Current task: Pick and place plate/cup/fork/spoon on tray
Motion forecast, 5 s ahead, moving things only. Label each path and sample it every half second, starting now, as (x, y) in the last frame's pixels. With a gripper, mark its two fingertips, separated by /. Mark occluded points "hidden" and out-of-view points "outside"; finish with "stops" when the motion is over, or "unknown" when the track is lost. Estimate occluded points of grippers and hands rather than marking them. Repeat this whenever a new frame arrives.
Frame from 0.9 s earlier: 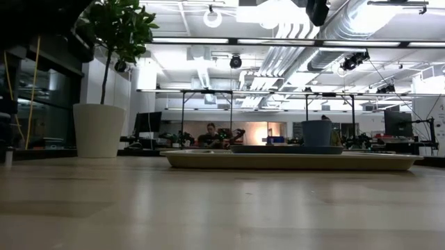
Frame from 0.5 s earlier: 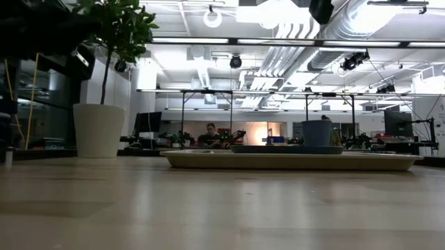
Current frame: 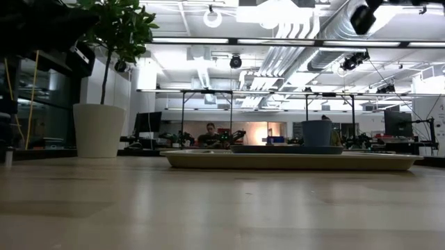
robot's left gripper: (94, 6)/(94, 6) (95, 6)/(95, 6) (96, 9)/(96, 9) (96, 12)/(96, 12) (99, 35)/(99, 35) stops
robot's right gripper: outside (369, 5)/(369, 5) (357, 55)/(357, 55) (357, 63)/(357, 63) (358, 57)/(358, 57) stops

